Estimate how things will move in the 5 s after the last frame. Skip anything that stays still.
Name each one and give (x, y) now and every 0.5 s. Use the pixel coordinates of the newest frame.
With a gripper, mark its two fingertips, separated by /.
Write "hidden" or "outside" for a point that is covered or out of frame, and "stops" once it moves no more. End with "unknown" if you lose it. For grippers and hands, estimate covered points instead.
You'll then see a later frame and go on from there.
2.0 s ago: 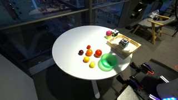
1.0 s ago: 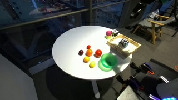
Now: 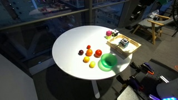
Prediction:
gripper: (135, 20)/(131, 21) (137, 18)/(131, 20) (137, 18)/(132, 20) (138, 18)/(132, 20) (140, 17)/(133, 18) (140, 16)/(134, 17) (140, 16)/(134, 17) (139, 15)/(133, 16) (138, 16)/(132, 17) (138, 18)/(131, 19) (138, 20)/(131, 21)

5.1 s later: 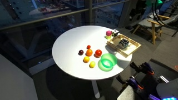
gripper: (137, 20)/(131, 21) (137, 22)/(130, 23) (137, 24)/(130, 25) (137, 25)/(130, 26) (137, 25)/(130, 26) (136, 27)/(129, 28) (135, 30)/(128, 31) (134, 31)/(128, 33) (133, 31)/(126, 32) (131, 30)/(124, 32) (131, 31)/(125, 33)

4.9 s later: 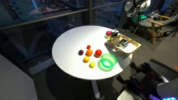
gripper: (131, 31)/(124, 33) (131, 33)/(125, 35) (132, 35)/(126, 37) (131, 36)/(125, 38) (131, 37)/(125, 39) (131, 38)/(125, 40) (131, 37)/(125, 39) (128, 35)/(122, 37) (127, 35)/(121, 38) (126, 36)/(121, 39) (126, 37)/(121, 40)

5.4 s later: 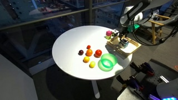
black, white and teal patterned cube: (124, 43) (124, 43) (124, 43) (124, 43) (124, 44) (124, 44) (124, 44) (123, 44) (123, 43) (122, 42) (122, 40)
gripper: (126, 37)/(121, 40) (126, 37)/(121, 40) (126, 37)/(121, 40) (126, 39)/(121, 42) (126, 40)/(121, 43) (126, 41)/(121, 43) (124, 42)/(121, 43) (124, 42)/(122, 43) (123, 42)/(122, 43) (122, 40)/(121, 40) (122, 38)/(121, 38)

